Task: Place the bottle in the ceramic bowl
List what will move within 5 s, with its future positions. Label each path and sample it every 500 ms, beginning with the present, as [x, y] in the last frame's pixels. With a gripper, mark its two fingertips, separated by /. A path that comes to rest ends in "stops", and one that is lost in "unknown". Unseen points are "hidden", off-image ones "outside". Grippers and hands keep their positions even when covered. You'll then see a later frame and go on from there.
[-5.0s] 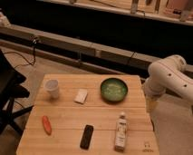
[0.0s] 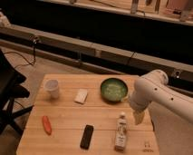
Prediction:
robot's right gripper: [137, 122]/[122, 102] [135, 123]/[122, 102] [135, 124]/[121, 104] [133, 126]/[122, 104] [132, 127]/[121, 106] [131, 129]/[120, 107] [130, 130]/[120, 109] [129, 132]/[119, 110] [128, 132]/[119, 111] [129, 134]/[116, 114] [129, 136]/[115, 118]

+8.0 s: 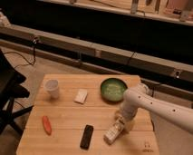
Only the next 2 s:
white labeled drink bottle: [116, 130] [115, 129] [115, 127] [117, 112] [119, 97]
robot's right gripper: [128, 130]/[116, 114] [125, 126]/[118, 117] [123, 119]/[123, 117] [127, 104]/[126, 102] [127, 94]/[127, 93]

